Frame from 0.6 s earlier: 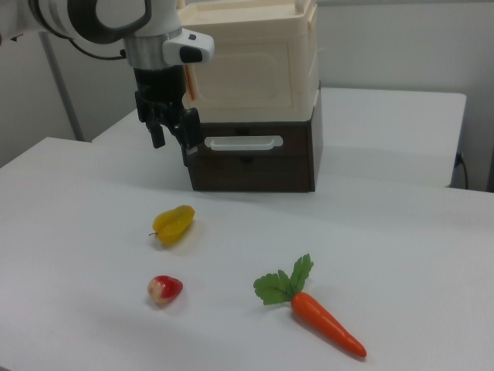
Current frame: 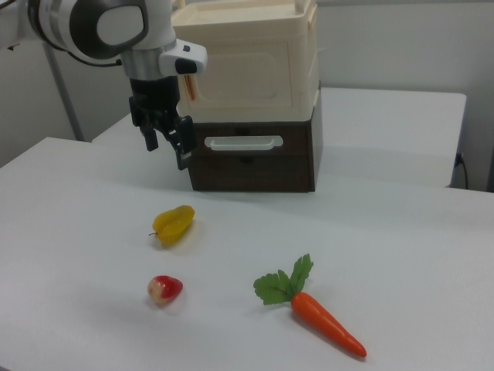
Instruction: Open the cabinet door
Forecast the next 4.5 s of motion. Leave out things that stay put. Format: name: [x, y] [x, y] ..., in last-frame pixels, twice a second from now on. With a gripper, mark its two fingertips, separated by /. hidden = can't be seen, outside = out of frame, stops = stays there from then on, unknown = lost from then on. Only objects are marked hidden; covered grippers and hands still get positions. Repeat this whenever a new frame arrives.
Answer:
cream cabinet door with orange handle: [237, 77] [237, 77] [237, 77] [237, 77] [237, 77] [237, 77] [237, 77] [241, 83] [244, 88] [246, 93]
gripper: [183, 166]/[155, 150] [188, 163]/[159, 146] [200, 124]/[169, 112] [192, 99]/[161, 92] [192, 83]/[161, 79] [197, 77]/[177, 74] [190, 71]/[185, 71] [188, 73]/[184, 72] [184, 84]/[180, 84] [212, 137]/[195, 131]

